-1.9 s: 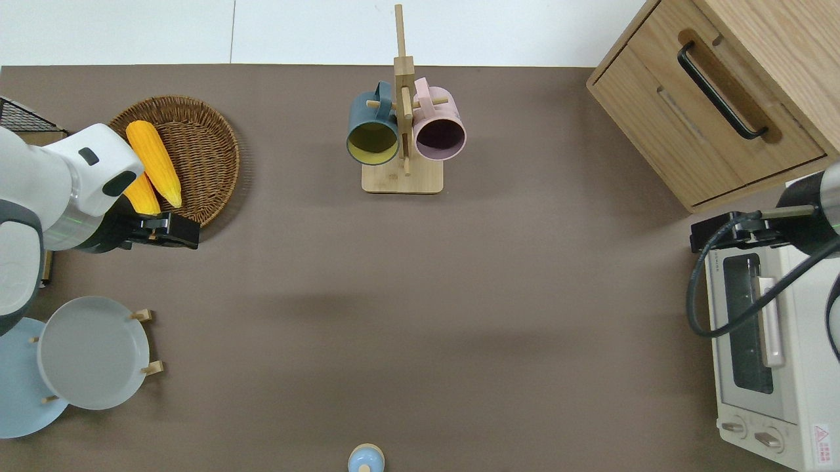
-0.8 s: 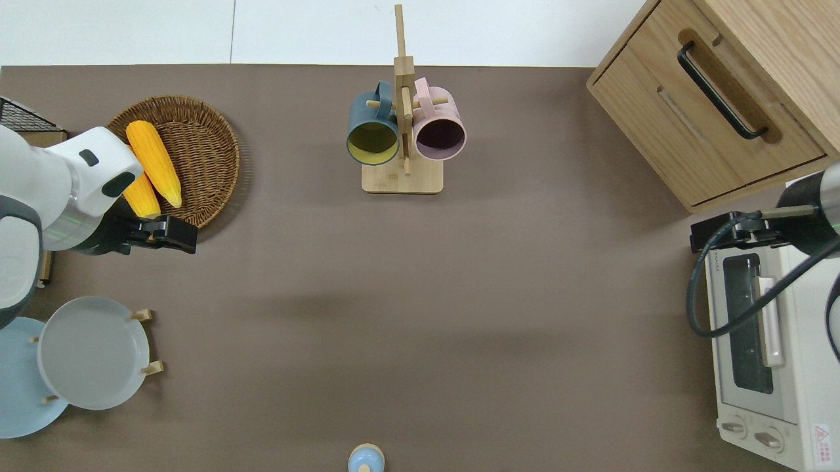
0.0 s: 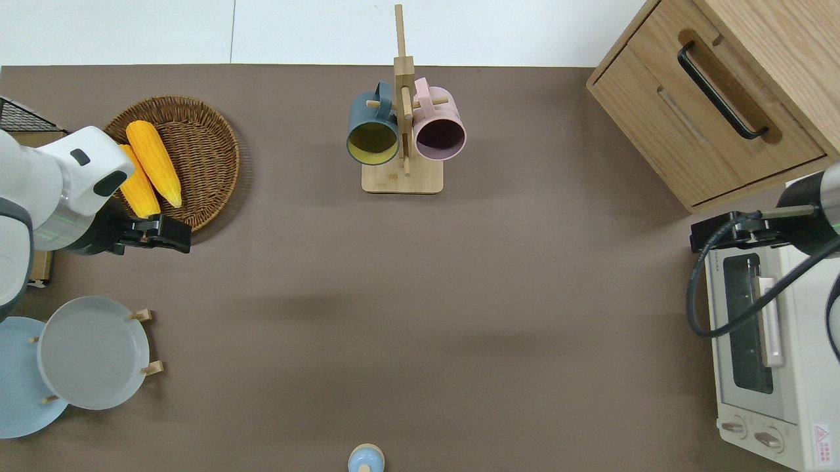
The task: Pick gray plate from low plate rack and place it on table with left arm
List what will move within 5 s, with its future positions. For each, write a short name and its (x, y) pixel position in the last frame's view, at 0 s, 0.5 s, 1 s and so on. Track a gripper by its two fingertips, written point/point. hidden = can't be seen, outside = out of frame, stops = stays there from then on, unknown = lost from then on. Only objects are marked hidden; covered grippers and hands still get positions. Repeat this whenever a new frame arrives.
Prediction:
gray plate: (93, 353) (93, 353) (93, 353) (93, 353) (93, 353) (93, 353) (93, 353) (97, 352) (95, 352) (85, 355) (71, 358)
robot's left gripper: (176, 253)/(115, 256) (60, 298)/outside (3, 322)/outside (29, 330)/outside (66, 352)/(2, 353) (92, 355)/(33, 355) (98, 356)/(41, 356) (82, 356)/(65, 356) (73, 356)/(67, 356) (58, 359)/(52, 359) (27, 362)/(20, 363)

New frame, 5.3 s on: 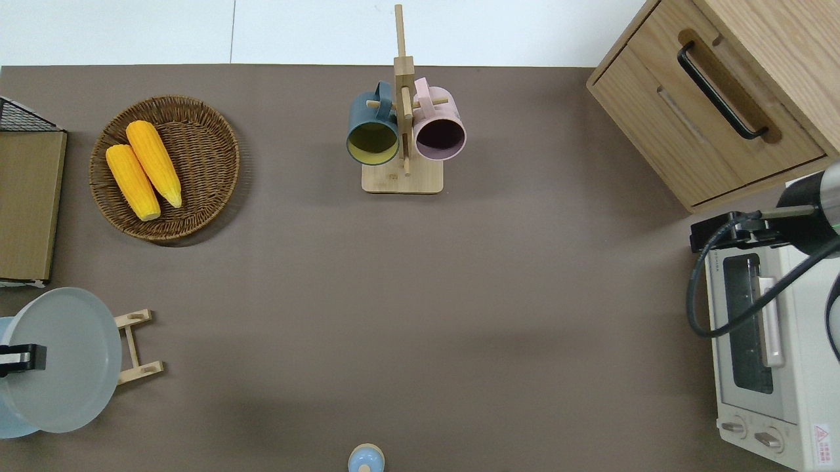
gray plate: (60, 359) (100, 356) (137, 349) (173, 342) (210, 336) (227, 339) (244, 341) (253, 342) (257, 342) (260, 338) (261, 334)
robot's left gripper: (28, 364)/(21, 365) (91, 356)/(85, 357) (154, 346)/(149, 348) (181, 337)/(178, 339) (191, 341)/(189, 342) (204, 344)/(201, 345) (222, 344)/(220, 344) (231, 345)/(228, 345) (237, 343)/(226, 345) (237, 340)/(207, 344) (226, 327)/(193, 330)

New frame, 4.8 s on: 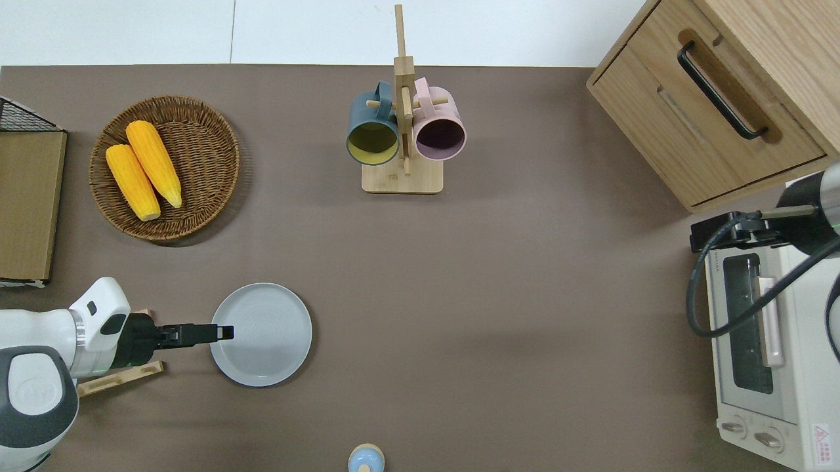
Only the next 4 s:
robot's left gripper: (231, 331)/(199, 335) (212, 320)/(173, 324) (194, 302)/(141, 308) (159, 293)/(97, 298) (147, 290)/(82, 295) (140, 290)/(75, 295) (157, 290)/(93, 294) (155, 291)/(90, 294) (150, 295)/(82, 295)

